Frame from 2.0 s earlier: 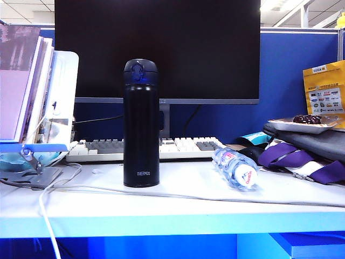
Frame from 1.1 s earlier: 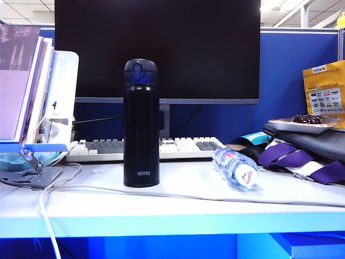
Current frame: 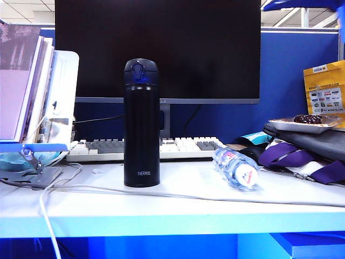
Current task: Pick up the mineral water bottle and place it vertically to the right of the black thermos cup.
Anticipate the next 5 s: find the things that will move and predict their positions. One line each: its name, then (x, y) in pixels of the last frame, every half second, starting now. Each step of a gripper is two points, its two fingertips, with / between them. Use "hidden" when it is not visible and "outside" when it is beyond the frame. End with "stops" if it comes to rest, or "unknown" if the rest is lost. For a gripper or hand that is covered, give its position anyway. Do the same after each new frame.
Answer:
clear plastic water bottle: (234, 168) (234, 168) (234, 168) (234, 168) (234, 168) (235, 168) (235, 168) (235, 168) (232, 167) (224, 157) (205, 102)
robot's right gripper: (262, 8)/(263, 10) (228, 65)/(251, 98) (231, 118)/(273, 137) (227, 133)/(268, 149) (221, 155)/(263, 172) (223, 166)/(266, 181) (225, 166)/(269, 181) (218, 157)/(260, 173) (215, 172)/(245, 185) (207, 160)/(235, 178) (205, 70)/(229, 94)

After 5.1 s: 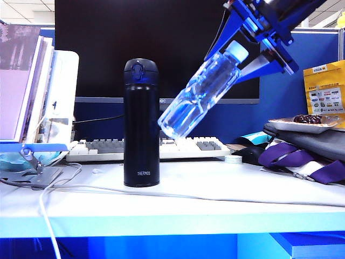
clear plastic water bottle: (202, 92) (214, 81) (225, 69) (226, 60) (223, 59) (217, 76) (198, 101) (192, 122) (185, 131) (181, 137) (181, 135)
robot's right gripper: (205, 60)/(228, 84) (218, 75)/(244, 92) (217, 28)/(240, 42) (217, 27)/(238, 37) (212, 24)/(233, 35) (203, 56)/(223, 62) (184, 78)/(204, 81) (180, 93)/(200, 98) (169, 99)/(189, 104) (169, 108)/(190, 110) (165, 104)/(190, 106)

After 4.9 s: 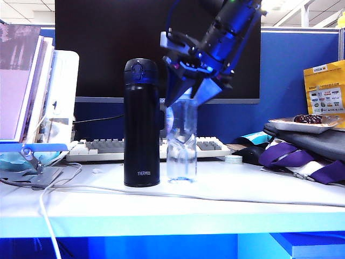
robot's right gripper: (165, 106)/(191, 108) (164, 102)/(190, 105) (158, 66)/(184, 71) outside outside outside outside outside outside outside outside

